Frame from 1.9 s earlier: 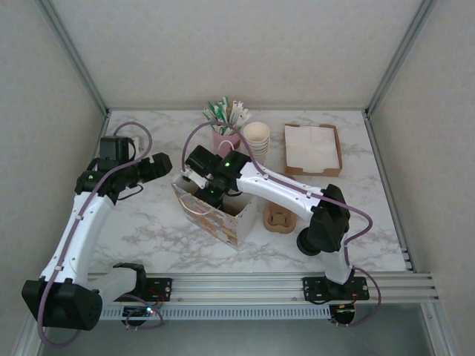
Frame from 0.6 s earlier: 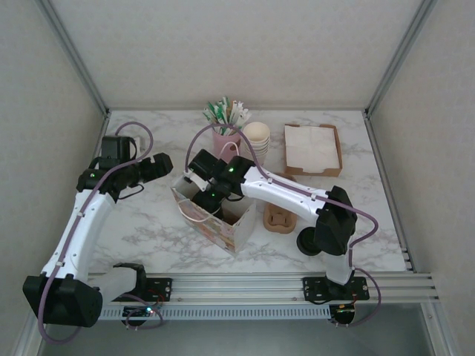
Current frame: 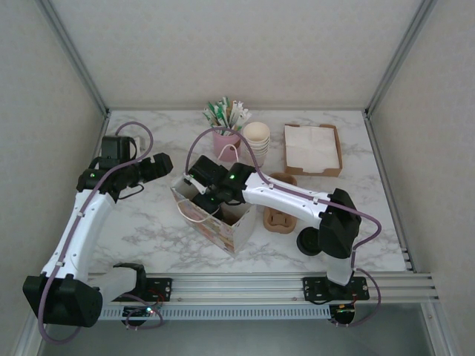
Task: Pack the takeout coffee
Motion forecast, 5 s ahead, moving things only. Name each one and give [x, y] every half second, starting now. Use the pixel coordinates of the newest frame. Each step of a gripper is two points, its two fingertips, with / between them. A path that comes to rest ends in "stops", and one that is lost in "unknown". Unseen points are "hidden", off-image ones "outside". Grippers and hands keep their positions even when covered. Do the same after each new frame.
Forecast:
robot's right gripper: [199, 208]/[212, 196] [202, 209]/[215, 197] [201, 212]/[214, 199] [200, 211]/[213, 199] [200, 211]/[213, 199] [199, 212]/[213, 198] [197, 214]/[215, 197] [199, 216]/[220, 197] [201, 217]/[222, 197] [197, 210]/[219, 190] [194, 203]/[217, 183]

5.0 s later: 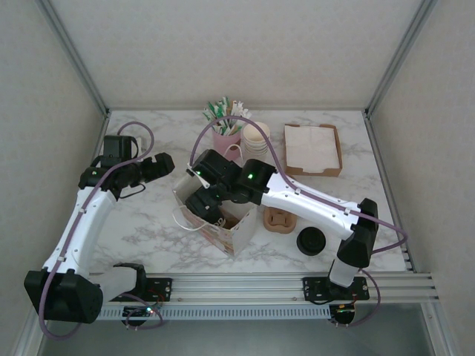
robot's left gripper: [149, 173]/[172, 165] [149, 173]/[172, 165] [149, 173]/[172, 165] [149, 173]/[172, 165] [147, 170]/[170, 162] [150, 170]/[171, 162] [154, 169]/[171, 162] stops
robot's right gripper: [194, 203]/[217, 183] [196, 199]/[218, 180] [200, 196]/[221, 179] [202, 191]/[221, 174] [221, 127]/[242, 118] [221, 103]/[236, 98] [222, 99]/[232, 97] [222, 99]/[230, 97] [226, 97]/[228, 97] [226, 90]/[226, 90] [227, 80]/[227, 80]

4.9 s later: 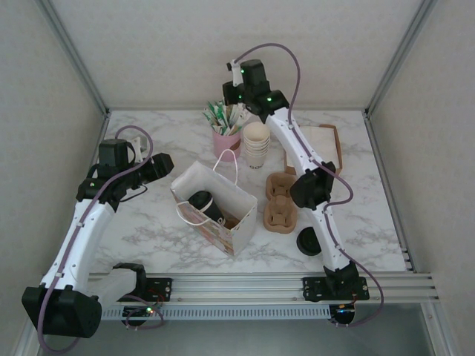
green wrapped straw: [227, 120] [229, 85] [203, 122] [224, 175] [217, 201] stops
white paper napkin: [311, 148] [311, 148] [311, 148] [311, 148] [311, 148] [311, 148] [311, 148] [311, 148] [311, 148] [311, 148] [310, 138]
robot's right gripper: [226, 87]/[226, 87] [229, 42]/[229, 42] [220, 86]/[220, 86] [217, 151]/[218, 150] [224, 149]/[233, 140] [285, 113]/[300, 111] [307, 131]/[325, 136] [304, 138]/[322, 143] [306, 145]/[320, 149] [307, 148]/[318, 152] [314, 148]/[314, 148]

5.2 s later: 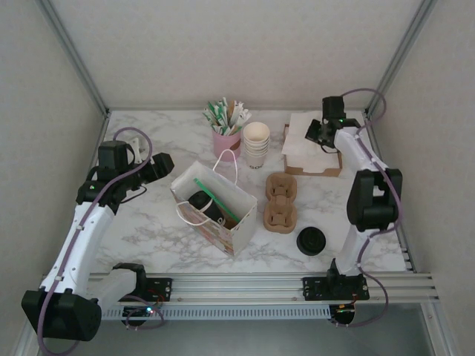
white paper napkin: [310, 134] [295, 108] [227, 129] [188, 155] [185, 171] [194, 178] [200, 184] [204, 191] [207, 197] [211, 202] [213, 203]
robot's right gripper: [315, 137]/[315, 137] [300, 110]/[301, 110] [239, 133]/[239, 133] [202, 154]/[202, 154] [199, 169]/[199, 169] [210, 179]/[210, 179] [218, 190]/[218, 190] [220, 195]/[220, 195] [220, 198]/[224, 195] [211, 198]/[225, 186] [226, 175]/[245, 161]

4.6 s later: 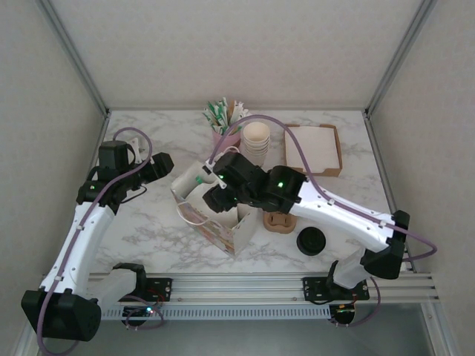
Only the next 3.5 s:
robot's left gripper: [153, 168]/[172, 161] [148, 170]/[172, 161] [123, 178]/[148, 164] [118, 186]/[143, 173] [117, 186]/[143, 173] [125, 180]/[151, 172] [132, 176]/[158, 171] [132, 176]/[158, 170]
robot's right gripper: [210, 196]/[225, 184] [238, 170]/[259, 154] [296, 153]/[331, 148] [327, 174]/[354, 180] [322, 173]/[347, 179] [313, 174]/[337, 177] stops

